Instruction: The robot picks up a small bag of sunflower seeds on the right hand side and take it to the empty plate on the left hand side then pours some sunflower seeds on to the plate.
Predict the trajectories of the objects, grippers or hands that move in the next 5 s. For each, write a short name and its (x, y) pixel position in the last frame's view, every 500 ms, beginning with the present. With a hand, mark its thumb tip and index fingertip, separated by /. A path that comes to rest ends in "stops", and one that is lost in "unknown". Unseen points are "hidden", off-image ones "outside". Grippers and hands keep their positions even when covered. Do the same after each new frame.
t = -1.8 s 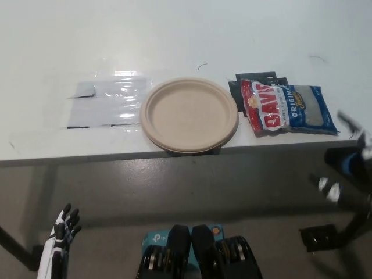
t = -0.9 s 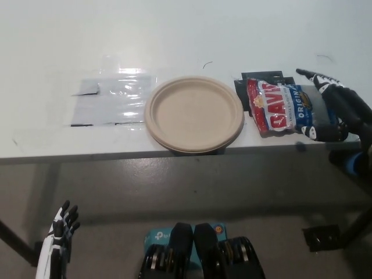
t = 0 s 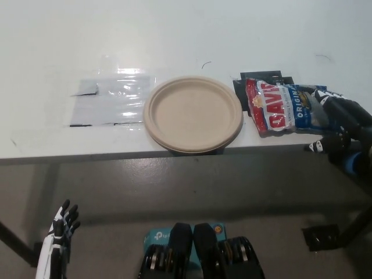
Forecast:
red, white and blue sunflower seed bag: (290, 108) (290, 108) (290, 108) (290, 108) (290, 108) (290, 108) (281, 93) (278, 90) (276, 94) (274, 98) (271, 98)
left robot hand: (59, 220)/(68, 201) (59, 221)/(69, 202) (59, 221)/(69, 202) (59, 221)/(68, 201) (59, 221)/(69, 201) (59, 221)/(69, 201) (59, 223)/(69, 203) (52, 228)/(63, 208) (52, 225)/(63, 204) (51, 221)/(62, 201) (51, 219)/(62, 199)
right robot hand: (305, 148)/(299, 88) (306, 138)/(303, 78) (306, 135)/(305, 76) (303, 132)/(301, 74) (298, 139)/(295, 82) (292, 136)/(292, 83) (281, 109)/(284, 72) (275, 109)/(289, 74) (271, 105)/(290, 74) (267, 101)/(289, 74) (264, 102)/(286, 74)

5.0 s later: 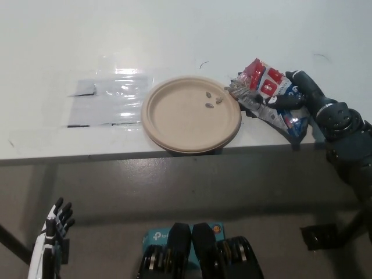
red, white and blue sunflower seed bag: (271, 98) (267, 99) (265, 100) (263, 100) (261, 98) (261, 99) (259, 97) (258, 96) (257, 99) (251, 94) (249, 95)
left robot hand: (51, 219)/(62, 199) (51, 219)/(61, 199) (51, 216)/(62, 196) (52, 213)/(63, 193) (57, 211)/(69, 190) (61, 208)/(73, 188) (63, 207)/(74, 186) (64, 206)/(75, 185) (65, 205)/(75, 184) (65, 202)/(75, 181) (66, 199)/(76, 178)
right robot hand: (264, 102)/(286, 74) (262, 103)/(280, 73) (258, 104)/(267, 70) (256, 105)/(256, 67) (260, 103)/(251, 66) (261, 102)/(253, 72) (258, 105)/(248, 75) (255, 110)/(252, 78) (252, 108)/(248, 76) (246, 100)/(242, 69) (246, 101)/(240, 71)

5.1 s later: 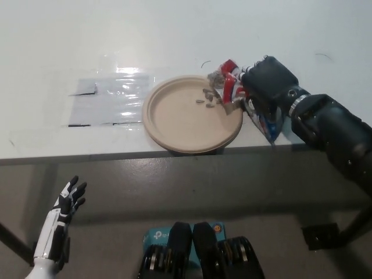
red, white and blue sunflower seed bag: (249, 96) (254, 105) (253, 102) (252, 97) (254, 88) (268, 87) (276, 93) (270, 96) (249, 101) (244, 110) (248, 110)
left robot hand: (66, 198)/(77, 177) (69, 192)/(79, 171) (74, 189)/(84, 169) (77, 189)/(87, 169) (78, 193)/(87, 173) (76, 198)/(84, 179) (74, 199)/(83, 179) (74, 199)/(82, 179) (76, 196)/(84, 176) (77, 193)/(84, 171) (77, 188)/(84, 167)
right robot hand: (247, 103)/(240, 73) (250, 111)/(241, 87) (253, 104)/(245, 84) (256, 99)/(249, 80) (262, 95)/(255, 75) (277, 93)/(270, 74) (283, 99)/(276, 82) (276, 102)/(269, 84) (252, 108)/(245, 91) (244, 117)/(235, 104) (246, 117)/(237, 104)

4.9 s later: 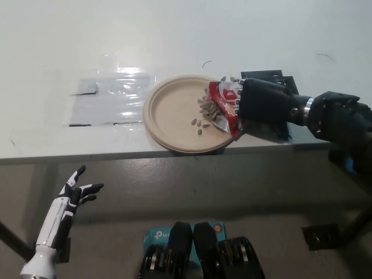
red, white and blue sunflower seed bag: (247, 112) (250, 106) (254, 95) (264, 84) (273, 85) (275, 91) stops
left robot hand: (77, 188)/(84, 167) (78, 188)/(85, 166) (78, 188)/(85, 166) (78, 189)/(84, 167) (76, 192)/(83, 170) (76, 192)/(83, 170) (77, 191)/(84, 169) (78, 191)/(84, 170) (81, 191)/(88, 172) (94, 198)/(101, 180) (87, 206)/(96, 185)
right robot hand: (245, 119)/(237, 106) (249, 111)/(241, 97) (256, 101)/(248, 84) (268, 93)/(261, 74) (278, 93)/(273, 73) (276, 109)/(257, 72) (264, 115)/(250, 65) (262, 110)/(252, 53) (262, 115)/(259, 46) (255, 251)/(274, 174) (269, 254)/(300, 191)

